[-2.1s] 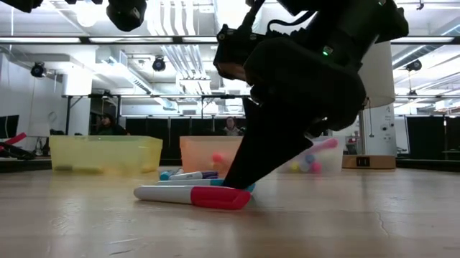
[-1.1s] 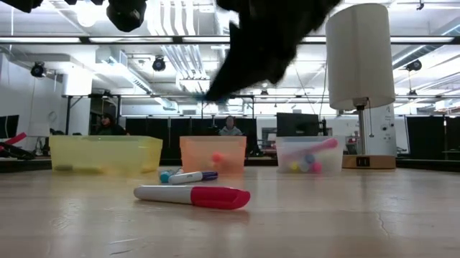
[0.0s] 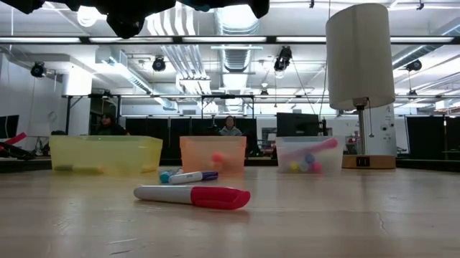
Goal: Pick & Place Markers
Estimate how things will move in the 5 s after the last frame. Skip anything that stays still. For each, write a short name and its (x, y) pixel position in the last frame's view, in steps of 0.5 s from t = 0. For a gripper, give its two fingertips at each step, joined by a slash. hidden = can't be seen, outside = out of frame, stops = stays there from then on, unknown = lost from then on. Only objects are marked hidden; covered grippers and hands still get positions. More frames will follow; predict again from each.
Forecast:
marker with turquoise cap: (183, 1) (182, 7) (177, 22) (152, 74) (128, 127) (129, 152) (129, 168) stops
robot's left gripper: outside outside (172, 14)/(172, 12) (149, 63)/(150, 63) (125, 110)/(128, 110) (124, 115)/(127, 115) (126, 108)/(134, 107) (156, 79)/(162, 75) (164, 54)/(169, 48) stops
robot's right gripper: (194, 4)/(195, 6) (194, 7)/(196, 9) (208, 33)/(216, 41) (217, 50)/(224, 57) (216, 50)/(224, 57) (215, 49)/(223, 56) (217, 54)/(226, 63) (202, 79)/(209, 98) (185, 141)/(199, 154) (199, 199)/(210, 196) (214, 204)/(215, 203)

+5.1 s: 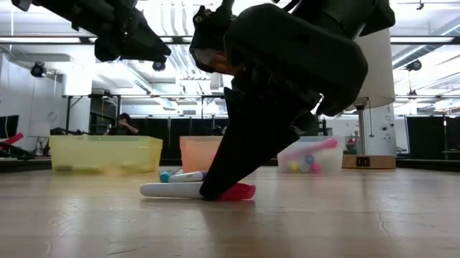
marker with red cap: (198, 191) (197, 144) (204, 83) (195, 39) (185, 17) (183, 12) (184, 13) (184, 42) (156, 92) (134, 124) (125, 161)
robot's left gripper: (164, 55)/(168, 49) (172, 45)/(173, 37) (175, 26)/(170, 14) (176, 11)/outside (177, 12)/outside (178, 8)/outside (177, 7)/(176, 4) (179, 30)/(179, 27) (150, 82)/(152, 82) (128, 116)/(130, 116) (126, 117)/(132, 116)
robot's right gripper: (213, 202)/(214, 201) (203, 144)/(205, 144) (212, 73)/(213, 74) (203, 48)/(204, 49) (189, 14)/(190, 16) (188, 15)/(189, 16) (188, 16)/(190, 17) (192, 22)/(197, 27) (207, 46)/(213, 51) (207, 47)/(213, 51) (210, 54)/(216, 58)

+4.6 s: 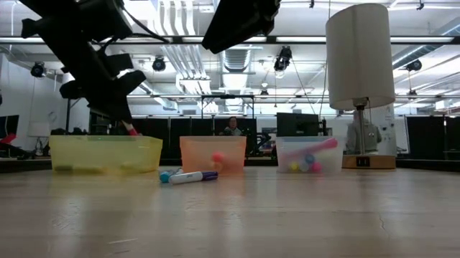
marker with red cap: (130, 129) (124, 168) stops
marker with purple cap: (193, 177) (193, 177) (193, 177) (193, 177) (193, 177) (193, 177) (203, 142) (214, 108) (214, 48) (205, 11) (196, 11)
marker with light blue cap: (168, 176) (168, 176) (168, 176) (168, 176) (168, 176) (168, 176) (160, 175) (152, 174) stops
robot's left gripper: (128, 116)/(130, 116) (126, 116)/(133, 115) (155, 94)/(161, 91) (180, 45)/(182, 37) outside outside (179, 1)/outside (178, 11)/outside (180, 19)/(175, 9) (180, 19)/(176, 9) (184, 7)/outside
robot's right gripper: (207, 47)/(213, 51) (210, 58)/(217, 61) (208, 90)/(206, 88) (208, 114)/(203, 113) (201, 162)/(196, 158) (210, 182)/(204, 177) (210, 193)/(209, 192) (226, 147)/(226, 148) (224, 48)/(224, 49) (203, 3)/(204, 5) (200, 17)/(201, 18)

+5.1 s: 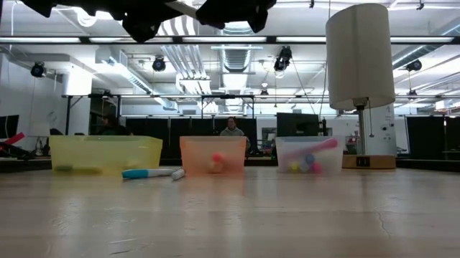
marker with purple cap: (194, 13) (188, 36) (163, 93) (137, 135) (136, 162) (135, 168) (135, 168) hidden hidden (135, 168) (135, 168)
marker with light blue cap: (149, 173) (149, 173) (149, 173) (149, 173) (149, 173) (149, 173) (149, 173) (147, 173) (140, 161) (126, 129) (111, 127)
robot's left gripper: (184, 7)/outside (183, 8)/(182, 5) (157, 70)/(158, 70) (131, 117)/(133, 116) (128, 119)/(135, 118) (165, 96)/(169, 90) (157, 129)/(160, 126) (147, 170)/(150, 171) (147, 170)/(148, 171) (128, 126)/(129, 127) (111, 122)/(112, 122)
robot's right gripper: (200, 17)/(201, 19) (196, 12)/(198, 17) (210, 30)/(212, 37) (211, 32)/(213, 39) (209, 31)/(212, 39) (227, 58)/(230, 64) (246, 90)/(248, 93) (248, 93)/(249, 95) (248, 93)/(249, 95) (248, 94)/(249, 96) (244, 93)/(246, 95)

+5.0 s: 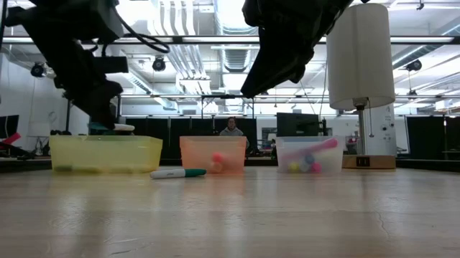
marker with light blue cap: (111, 127) (112, 133) (110, 166) (110, 166) (110, 166) (112, 166) stops
robot's left gripper: (111, 122)/(112, 122) (113, 128)/(114, 129) (122, 125)/(127, 127) (172, 92)/(174, 85) (177, 140)/(180, 139) (175, 169)/(177, 171) (178, 167)/(178, 167) (184, 148)/(184, 148) (175, 140)/(173, 139) (174, 163)/(172, 165) (170, 182)/(168, 185)
robot's right gripper: (244, 93)/(246, 95) (244, 93)/(246, 95) (243, 92)/(244, 94) (258, 104)/(259, 105) (271, 115)/(272, 116) (271, 115)/(272, 116) (270, 114)/(271, 115) (271, 115)/(272, 116) (273, 116)/(274, 117) (271, 114)/(271, 115) (269, 113)/(270, 114)

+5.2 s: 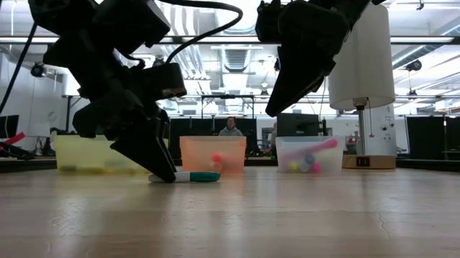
marker with green cap: (184, 177) (158, 147) (131, 118) (120, 132) (116, 145) (113, 154) (110, 164) stops
robot's left gripper: (171, 178)/(170, 178) (160, 146)/(159, 146) (124, 100)/(124, 101) (107, 130)/(107, 132) (114, 128)/(115, 132) (152, 113)/(152, 112) (157, 72)/(157, 72) (119, 58)/(119, 58) (107, 44)/(107, 44) (96, 37)/(96, 37) (96, 49)/(96, 49)
robot's right gripper: (269, 113)/(270, 114) (270, 114)/(271, 115) (271, 114)/(271, 116) (270, 114)/(270, 115) (270, 114)/(270, 115) (262, 112)/(262, 113) (266, 115)/(266, 115) (279, 56)/(279, 56) (335, 13)/(335, 13) (379, 1)/(379, 1) (396, 24)/(396, 24)

